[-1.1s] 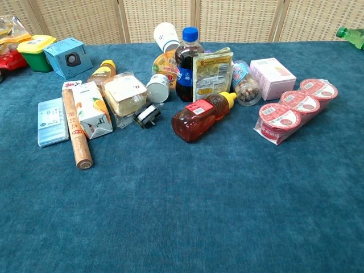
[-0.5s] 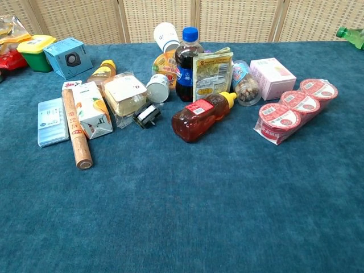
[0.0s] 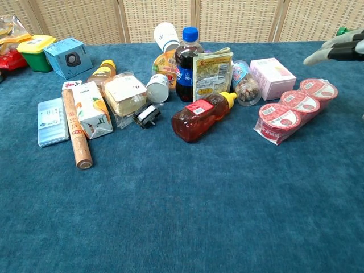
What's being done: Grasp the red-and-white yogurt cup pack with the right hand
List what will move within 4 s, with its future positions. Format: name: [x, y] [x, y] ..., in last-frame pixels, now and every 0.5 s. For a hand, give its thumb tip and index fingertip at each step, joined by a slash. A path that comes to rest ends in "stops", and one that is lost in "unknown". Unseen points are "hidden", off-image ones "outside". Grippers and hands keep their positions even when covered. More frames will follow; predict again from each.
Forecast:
red-and-white yogurt cup pack: [296, 110] [296, 110] [296, 110] [296, 110] [296, 111] [299, 114] [311, 119] [322, 98] [336, 70]
right robot hand: [363, 118]/[304, 63] [341, 124]/[277, 80] [331, 128]/[264, 92] [324, 129]/[257, 100] [322, 131]/[255, 105] [321, 135]/[259, 113] [320, 139]/[280, 122] [333, 118]/[290, 99] [348, 91]/[302, 68]

